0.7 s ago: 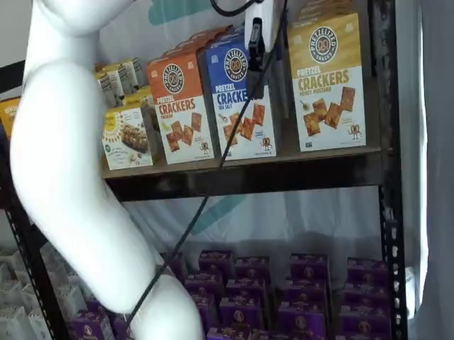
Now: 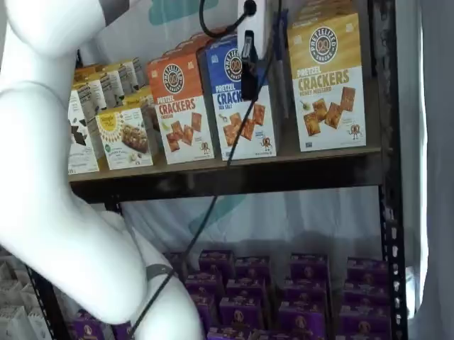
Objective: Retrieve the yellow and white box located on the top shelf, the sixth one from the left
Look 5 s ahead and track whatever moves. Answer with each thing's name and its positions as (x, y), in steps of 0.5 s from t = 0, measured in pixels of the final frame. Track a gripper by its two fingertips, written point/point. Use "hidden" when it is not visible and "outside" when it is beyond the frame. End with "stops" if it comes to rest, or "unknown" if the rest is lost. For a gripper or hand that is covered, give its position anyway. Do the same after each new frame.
gripper: (250, 95)/(260, 65) (256, 67)/(266, 30) (277, 47)/(283, 4) (292, 46)/(296, 8) (302, 43)/(304, 10) (308, 51)/(309, 21) (310, 52)/(312, 27) (312, 52)/(313, 30) (310, 53)/(311, 35) stops

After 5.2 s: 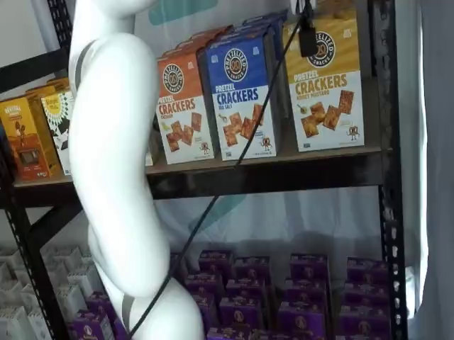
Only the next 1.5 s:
yellow and white pretzel crackers box: (325, 85) (322, 87) (308, 96) (293, 109)
gripper: (310, 50)/(311, 36) (306, 48)/(308, 35) (288, 56)/(291, 43) (272, 67)/(277, 55)

